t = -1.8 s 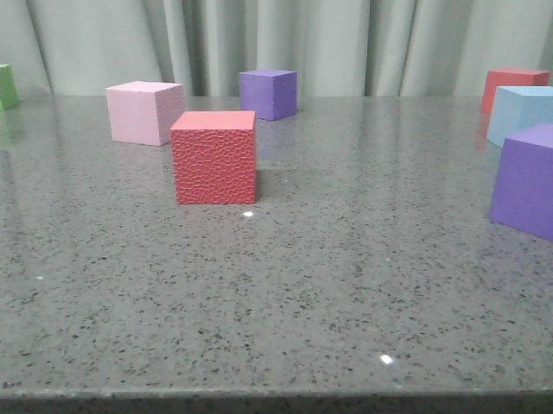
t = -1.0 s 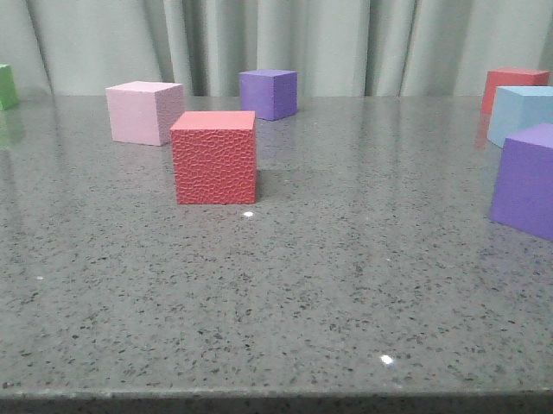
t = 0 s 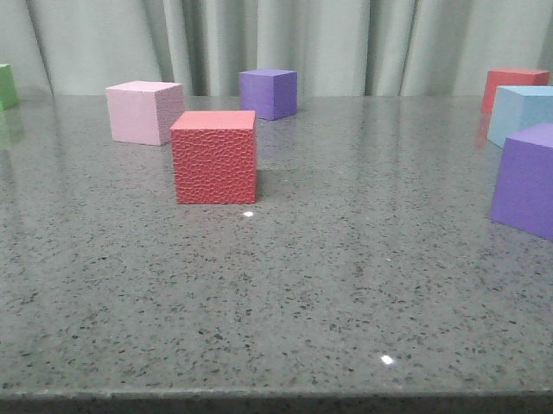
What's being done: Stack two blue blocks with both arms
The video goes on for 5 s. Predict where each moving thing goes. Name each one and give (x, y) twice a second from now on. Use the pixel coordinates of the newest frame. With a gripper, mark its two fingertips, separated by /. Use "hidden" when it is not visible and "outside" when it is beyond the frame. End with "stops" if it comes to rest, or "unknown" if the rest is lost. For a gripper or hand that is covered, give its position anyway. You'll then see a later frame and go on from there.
light blue block: (524, 118) (524, 118) (524, 118) (524, 118) (524, 118) (524, 118) (524, 118) (523, 118) (522, 118) (491, 98) (396, 67)
robot's right gripper: outside outside outside outside outside outside (515, 53)/outside (500, 99)/outside (504, 98)/outside (489, 89)/(539, 93) (363, 33)/(410, 37)

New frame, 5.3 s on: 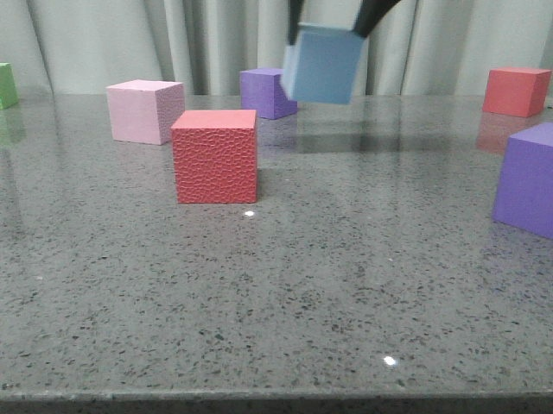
light blue block: (322, 64) (281, 89) (254, 109) (251, 119) stops
robot's right gripper: (294, 40)/(342, 48) (231, 56)/(276, 68) (230, 84)/(274, 94) (225, 86)/(276, 98) (215, 24)/(267, 41) outside outside outside outside outside outside

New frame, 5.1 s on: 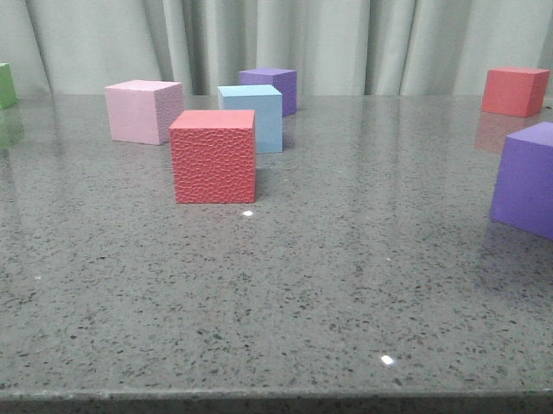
light blue block: hidden hidden hidden hidden hidden hidden hidden (206, 19) (226, 25) (232, 33) (240, 49)

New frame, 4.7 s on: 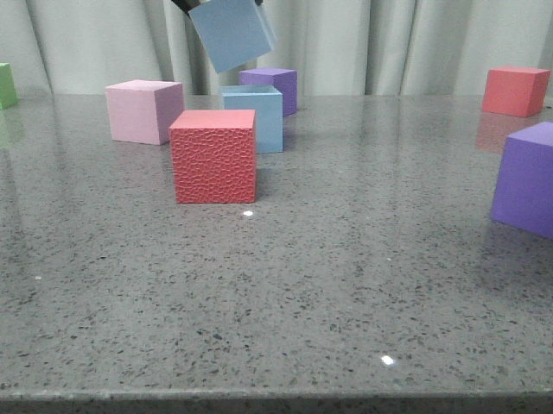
light blue block: (232, 33) (245, 60) stops

